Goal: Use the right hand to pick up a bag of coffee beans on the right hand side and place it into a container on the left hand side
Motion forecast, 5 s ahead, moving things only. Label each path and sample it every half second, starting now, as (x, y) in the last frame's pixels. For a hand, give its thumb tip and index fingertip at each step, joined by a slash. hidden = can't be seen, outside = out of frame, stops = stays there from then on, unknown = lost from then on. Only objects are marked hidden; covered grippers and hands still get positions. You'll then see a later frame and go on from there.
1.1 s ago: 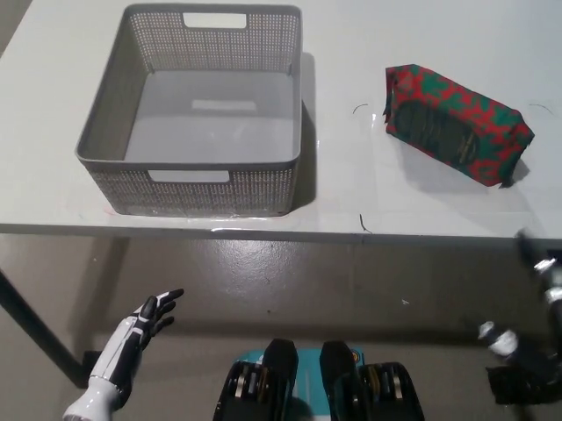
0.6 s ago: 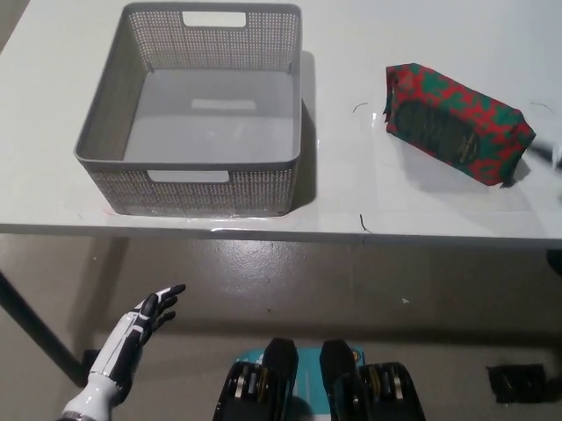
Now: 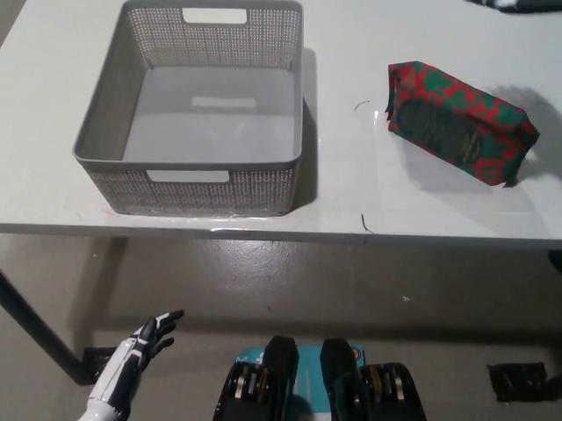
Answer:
red and green coffee bag: (460, 124) (460, 124) (460, 124) (460, 124) (460, 124) (460, 125) (464, 128) (470, 118) (468, 110) (445, 39) (376, 3)
right robot hand: (465, 1)/(518, 0) (411, 32)/(461, 0) (418, 41)/(460, 0) (429, 56)/(458, 0) (430, 113)/(450, 73) (414, 146)/(440, 96) (421, 153)/(444, 112) (442, 138)/(456, 98) (445, 128)/(457, 88) (436, 61)/(450, 19) outside

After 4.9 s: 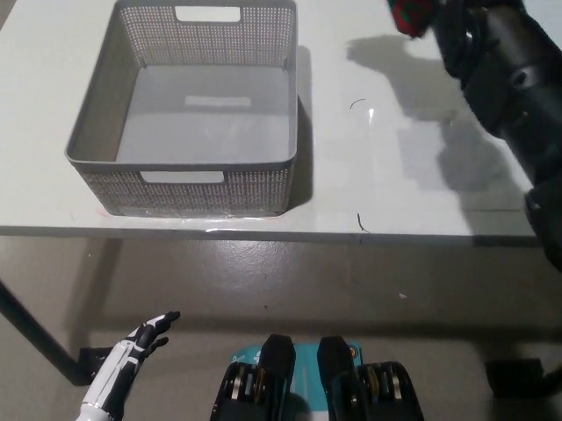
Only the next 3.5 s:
red and green coffee bag: (407, 3) (252, 3) (223, 12) (201, 63) (195, 95) stops
left robot hand: (150, 326)/(179, 314) (155, 322)/(184, 310) (165, 312)/(192, 298) (171, 305)/(198, 291) (175, 303)/(201, 290) (177, 307)/(203, 295) (176, 313)/(201, 302) (172, 326)/(197, 316)
right robot hand: outside outside (203, 9)/(220, 0) (215, 4)/(241, 0) outside outside (416, 108)/(471, 11) (419, 298)/(477, 213)

